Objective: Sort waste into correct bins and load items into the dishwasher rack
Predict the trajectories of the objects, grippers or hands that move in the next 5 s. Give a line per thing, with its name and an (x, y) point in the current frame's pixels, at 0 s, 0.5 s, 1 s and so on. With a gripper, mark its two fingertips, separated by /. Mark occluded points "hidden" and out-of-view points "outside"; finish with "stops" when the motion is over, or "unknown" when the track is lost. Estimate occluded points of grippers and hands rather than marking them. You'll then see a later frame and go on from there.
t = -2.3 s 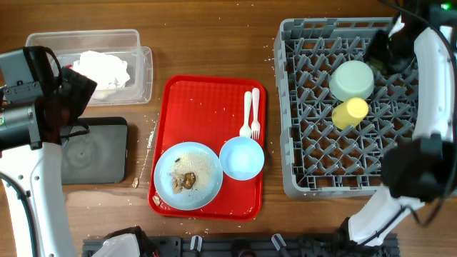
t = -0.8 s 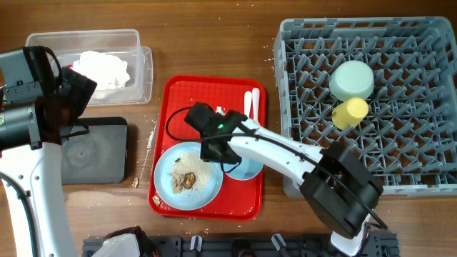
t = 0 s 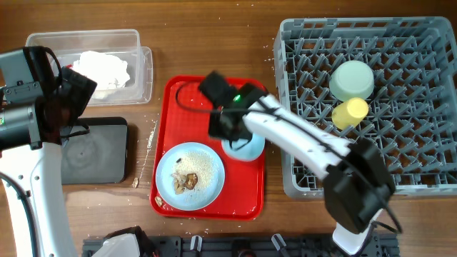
small light blue bowl: (243, 141) (350, 109) (312, 133) (318, 134) (321, 133) (328, 136) (341, 158) stops
robot's right gripper: (223, 133)/(224, 133) (334, 95)/(334, 95) (313, 126)/(313, 126) (325, 124)/(326, 124) (321, 125)/(321, 125) (337, 125)/(340, 129) (385, 133)/(393, 140) (292, 112)/(315, 116) (222, 101)/(250, 101) (238, 109)/(252, 112) (241, 112)/(248, 114)

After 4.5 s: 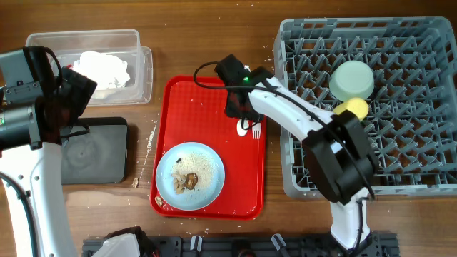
white plastic fork: (256, 114) (256, 116) (256, 119) (256, 119) (256, 119) (256, 119) (274, 106) (297, 90) (319, 75) stops
white plastic spoon: (245, 111) (243, 112) (235, 112) stops
robot's right gripper: (238, 109)/(252, 112) (241, 112)/(248, 114) (244, 106)/(245, 107) (262, 77)/(268, 78) (251, 114)/(262, 115) (256, 119)/(258, 119) (270, 87)/(271, 87) (333, 50)/(335, 50) (337, 51)/(347, 51) (314, 60)/(329, 62) (227, 95)/(243, 101)

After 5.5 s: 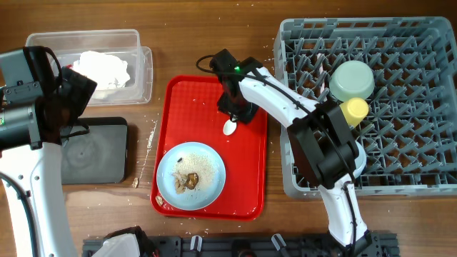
light blue plate: (191, 176) (191, 176) (191, 176) (191, 176) (191, 176) (191, 176) (191, 176) (191, 176) (191, 176) (193, 176) (186, 162)
white plastic spoon: (236, 112) (258, 99) (334, 51) (336, 64) (326, 70) stops
rice and brown food scraps: (193, 174) (193, 174) (193, 174) (193, 174) (193, 174) (193, 174) (193, 174) (193, 174) (193, 174) (195, 175) (187, 166)
robot's left gripper: (62, 124)/(83, 85) (62, 124)/(83, 85) (62, 124)/(83, 85) (62, 124)/(83, 85) (62, 124)/(83, 85) (62, 124)/(83, 85) (122, 121)/(145, 89) (208, 157)/(228, 145) (218, 165)/(230, 155) (220, 160)/(221, 160) (214, 146)/(214, 146)
robot's right gripper: (231, 110)/(244, 117) (244, 102)/(245, 103) (347, 37)/(349, 37) (335, 57)/(342, 57) (331, 48)/(369, 55) (436, 45)/outside stops

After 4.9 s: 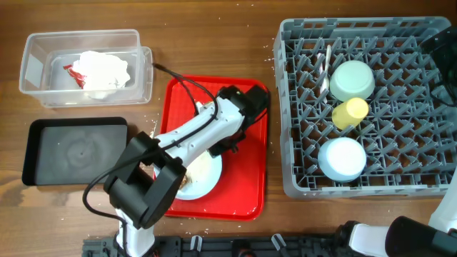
light blue plate: (187, 166) (184, 150) (136, 120) (89, 121) (85, 120) (77, 115) (74, 113) (84, 117) (113, 121) (192, 115) (195, 120)
rice and brown food scraps: (188, 169) (183, 156) (136, 131) (93, 135) (90, 144) (88, 152) stops
robot's left gripper: (215, 148)/(215, 148) (214, 136)/(214, 136) (167, 102)/(167, 102) (107, 92)/(107, 91) (80, 91)/(80, 91) (50, 92)/(50, 92) (48, 89)/(48, 89) (50, 97)/(50, 97) (110, 93)/(110, 93) (216, 102)/(217, 102) (218, 115)/(232, 109)

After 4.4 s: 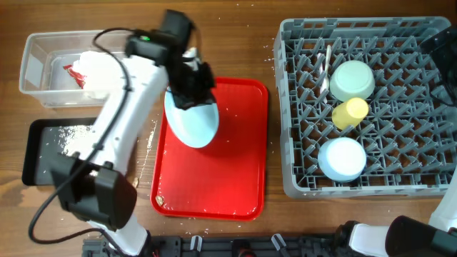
light blue plate: (191, 114) (194, 119) (197, 124) (199, 127) (199, 127) (199, 127) (199, 127) (199, 127) (253, 73) (308, 44) (333, 49)
robot's left gripper: (214, 100)/(214, 100) (218, 115)/(232, 110) (132, 90)/(154, 68) (41, 118)/(54, 78) stops
robot's right gripper: (436, 46)/outside (436, 44)/outside (398, 40)/(412, 78) (246, 74)/(283, 79) (222, 113)/(240, 112) (219, 101)/(252, 100) (228, 96)/(243, 97) (221, 117)/(231, 117) (243, 101)/(243, 101) (370, 57)/(370, 57) (373, 55)/(373, 55)

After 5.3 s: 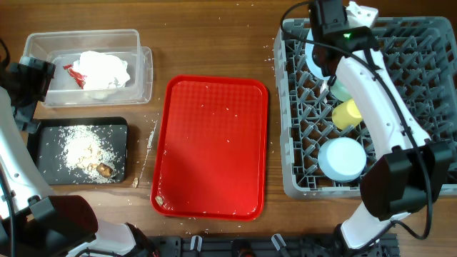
robot's left gripper: (39, 119)/(52, 79) (39, 119)/(52, 79) (39, 119)/(52, 79) (39, 119)/(52, 79) (39, 119)/(52, 79) (39, 119)/(52, 79) (39, 119)/(52, 79) (39, 119)/(52, 79) (39, 119)/(52, 79) (39, 119)/(52, 79) (39, 130)/(54, 90)
robot's right gripper: (361, 51)/(361, 51) (312, 61)/(338, 62) (314, 115)/(351, 123) (311, 147)/(348, 166) (305, 126)/(345, 129) (315, 130)/(352, 126) (321, 134)/(359, 131) (322, 136)/(364, 130) stops

